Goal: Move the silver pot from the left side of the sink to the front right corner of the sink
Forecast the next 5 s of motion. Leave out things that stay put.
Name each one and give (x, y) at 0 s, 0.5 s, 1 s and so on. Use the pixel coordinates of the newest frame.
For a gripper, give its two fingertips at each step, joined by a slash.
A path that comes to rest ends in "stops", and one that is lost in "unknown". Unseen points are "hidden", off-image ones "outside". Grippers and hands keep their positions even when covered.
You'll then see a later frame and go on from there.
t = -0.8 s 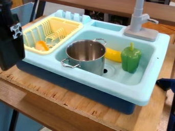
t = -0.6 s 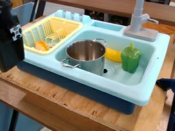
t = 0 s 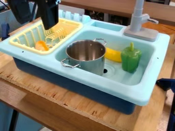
silver pot: (85, 57) (85, 57) (85, 57) (85, 57) (87, 56) (86, 56) (84, 57) (93, 56) (101, 55) (114, 63) (117, 65)
green bell pepper: (131, 59) (131, 59) (131, 59) (131, 59) (131, 59) (131, 59) (131, 58) (132, 58) (133, 58) (137, 59) (138, 59)
black robot gripper: (24, 22)/(51, 27) (57, 27)/(77, 32) (71, 40)/(92, 46) (85, 52)/(106, 60) (88, 62)/(108, 71) (89, 69)/(104, 78) (93, 66)/(98, 70) (101, 61)/(107, 66) (109, 56)/(115, 61) (123, 67)/(130, 73) (128, 70)/(134, 77)

